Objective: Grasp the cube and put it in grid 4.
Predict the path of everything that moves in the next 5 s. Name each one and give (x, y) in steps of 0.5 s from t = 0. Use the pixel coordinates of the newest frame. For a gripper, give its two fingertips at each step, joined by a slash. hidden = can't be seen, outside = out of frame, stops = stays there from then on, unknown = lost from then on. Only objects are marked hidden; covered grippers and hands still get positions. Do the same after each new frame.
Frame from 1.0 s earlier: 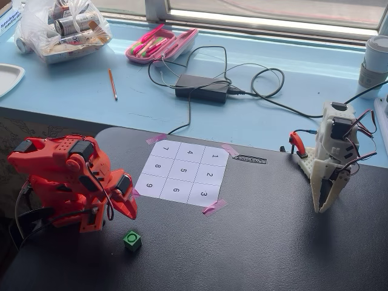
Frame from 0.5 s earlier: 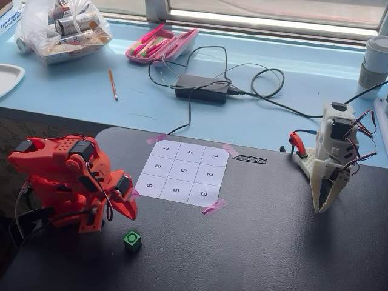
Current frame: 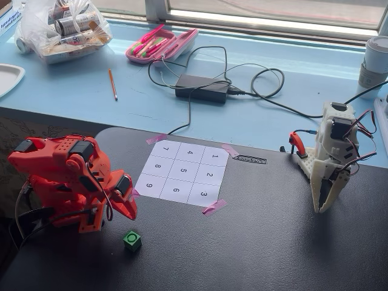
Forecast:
green cube: (132, 241) (132, 241) (132, 241) (132, 241) (132, 241) (147, 218) (186, 160) hidden (193, 132) (192, 145) (190, 152)
left gripper: (133, 219)/(136, 219) (135, 218)/(137, 216) (135, 215)/(151, 213) (127, 227)/(145, 233) (125, 235)/(141, 242) (140, 214)/(152, 216) (181, 159)/(192, 156) (195, 130)/(205, 126) (188, 134)/(199, 129) (186, 147)/(197, 143) (183, 154)/(200, 148)

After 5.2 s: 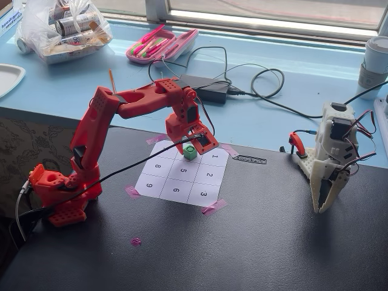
left gripper: (182, 154)/(202, 148) (189, 131)/(208, 123) (186, 146)/(195, 140) (171, 176)/(174, 173) (156, 194)/(159, 192) (141, 212)/(144, 210) (135, 219)/(138, 218) stops

